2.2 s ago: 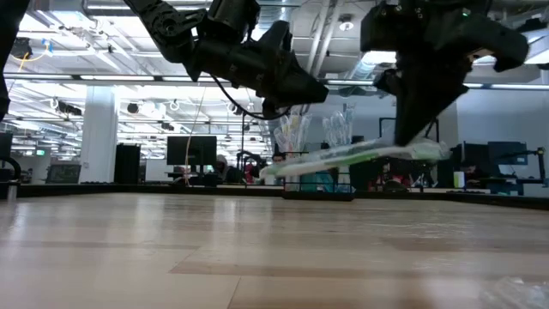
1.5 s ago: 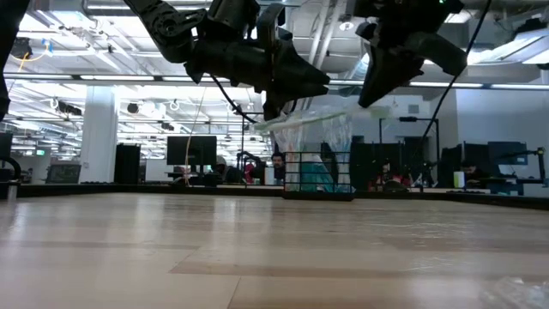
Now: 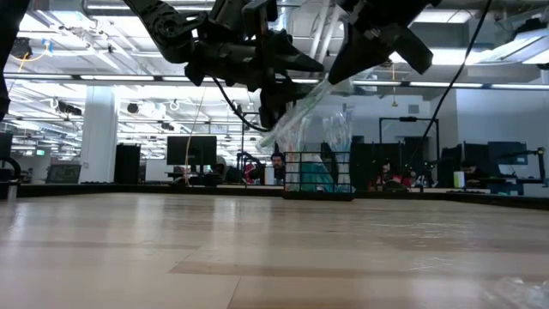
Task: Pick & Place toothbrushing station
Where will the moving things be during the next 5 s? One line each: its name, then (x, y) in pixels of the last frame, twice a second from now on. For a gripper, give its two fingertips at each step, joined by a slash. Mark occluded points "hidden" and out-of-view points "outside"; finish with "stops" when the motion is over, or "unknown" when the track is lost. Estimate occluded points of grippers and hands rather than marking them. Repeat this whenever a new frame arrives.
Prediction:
wrapped light green toothbrush: (304, 107) (290, 98) (290, 100) (295, 102) (299, 104) (304, 106) (311, 88) (318, 70) (321, 60) (321, 53) (321, 53)
robot's left gripper: (321, 91)/(322, 70) (321, 92)/(321, 72) (321, 86)/(322, 81) (322, 87)/(322, 86) (322, 96)/(322, 95) (324, 89)/(324, 89) (329, 65)/(329, 64) (332, 49)/(332, 48) (334, 32)/(334, 31) (336, 24)/(336, 24) (336, 25)/(336, 24)
robot's right gripper: (331, 82)/(331, 82) (324, 75)/(324, 75) (323, 75)/(323, 75) (324, 73)/(324, 73) (331, 51)/(329, 49) (358, 77)/(353, 73) (364, 83)/(361, 81) (351, 53)/(349, 58) (338, 40)/(336, 47) (328, 38)/(326, 45) (321, 35)/(319, 42)

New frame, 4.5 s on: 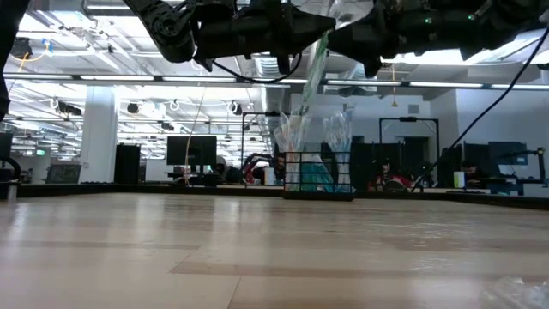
wrapped light green toothbrush: (321, 53) (321, 53) (321, 53) (321, 53) (327, 62) (335, 75) (343, 93) (348, 104) (351, 108) (347, 121) (345, 124)
robot's left gripper: (336, 24)/(336, 24) (336, 25)/(336, 24) (336, 25)/(336, 23) (335, 29)/(336, 22) (330, 39)/(331, 33) (331, 40)/(332, 34) (333, 37)/(333, 29) stops
robot's right gripper: (328, 38)/(326, 45) (321, 35)/(319, 42) (320, 38)/(320, 39) (320, 39)/(320, 39) (321, 47)/(321, 47) (333, 57)/(333, 58) (339, 78)/(339, 78) (345, 91)/(345, 91) (349, 92)/(349, 92) (341, 103)/(341, 103) (340, 107)/(340, 107)

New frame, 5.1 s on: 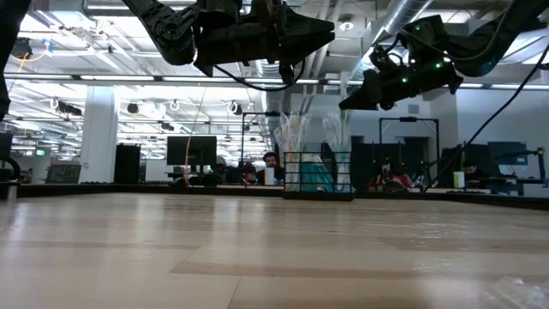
wrapped light green toothbrush: (345, 124) (346, 129) (346, 130) (345, 137) (345, 140) (345, 144) (344, 151) stops
robot's right gripper: (339, 106)/(339, 107) (341, 113)/(342, 114) (341, 115)/(343, 116) (344, 123)/(348, 124) (346, 124)/(349, 124) (347, 126)/(347, 126) (344, 145)/(344, 145) (344, 145)/(344, 145) (348, 146)/(350, 146) (357, 137)/(358, 138) (375, 148)/(371, 150)

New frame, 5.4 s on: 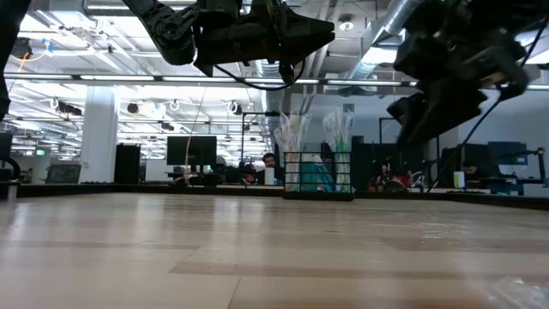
wrapped green and white toothbrush: (525, 299) (525, 299) (525, 299) (525, 299) (525, 299) (525, 299) (524, 298) (523, 296) hidden (431, 201) (363, 165)
robot's right gripper: (410, 144)/(398, 148) (472, 132)/(448, 140) outside/(517, 157) outside outside outside outside outside outside (510, 173)/(510, 173) (410, 117)/(410, 117)

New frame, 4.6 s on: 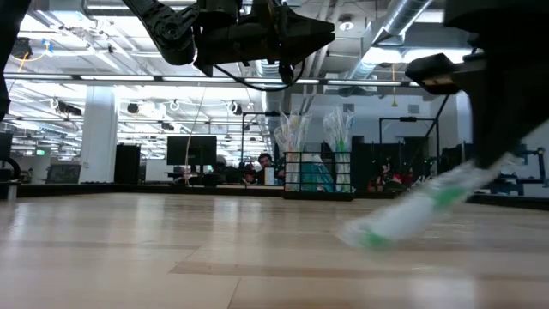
wrapped green and white toothbrush: (431, 201) (347, 156) (322, 108) (310, 78) (310, 64) (317, 57) (314, 57) (321, 58) (317, 61) stops
robot's left gripper: (334, 35)/(334, 27) (335, 33)/(335, 24) (334, 47)/(333, 37) (330, 38)/(327, 26) (327, 47)/(325, 35) (328, 45)/(326, 33) (328, 43)/(326, 31) (331, 40)/(326, 23) (334, 60)/(330, 32) (333, 64)/(331, 44) (332, 59)/(332, 57)
robot's right gripper: (482, 166)/(482, 166) (395, 105)/(395, 105) (361, 63)/(361, 63) (347, 35)/(347, 35) (344, 23)/(344, 23) (340, 30)/(340, 30) (343, 30)/(343, 30) (342, 29)/(342, 29) (338, 25)/(338, 25) stops

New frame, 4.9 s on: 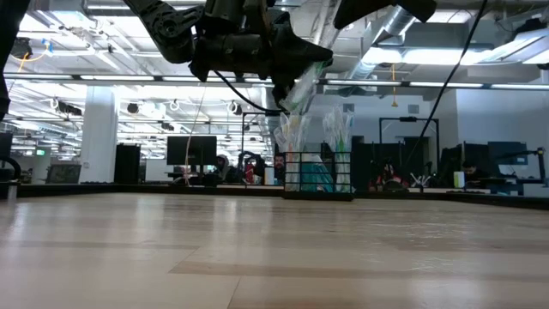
wrapped green and white toothbrush: (314, 64) (318, 63) (323, 62) (326, 50) (327, 48) (327, 48) (327, 48) (327, 48) (327, 47) (330, 45) (331, 52)
robot's left gripper: (332, 57)/(332, 56) (333, 65)/(333, 64) (335, 59)/(335, 58) (340, 44)/(341, 43) (341, 42)/(341, 40) (341, 42)/(341, 40) (340, 43)/(341, 42) (340, 43)/(341, 42) (339, 44)/(340, 43) (342, 42)/(342, 41) (343, 55)/(343, 54)
robot's right gripper: (336, 28)/(336, 28) (340, 19)/(337, 16) outside (363, 5)/(361, 8) (349, 18)/(348, 22) (347, 24)/(344, 29) (347, 23)/(344, 28) (349, 17)/(345, 23) (350, 15)/(343, 25) (333, 26)/(328, 35) (335, 15)/(330, 23)

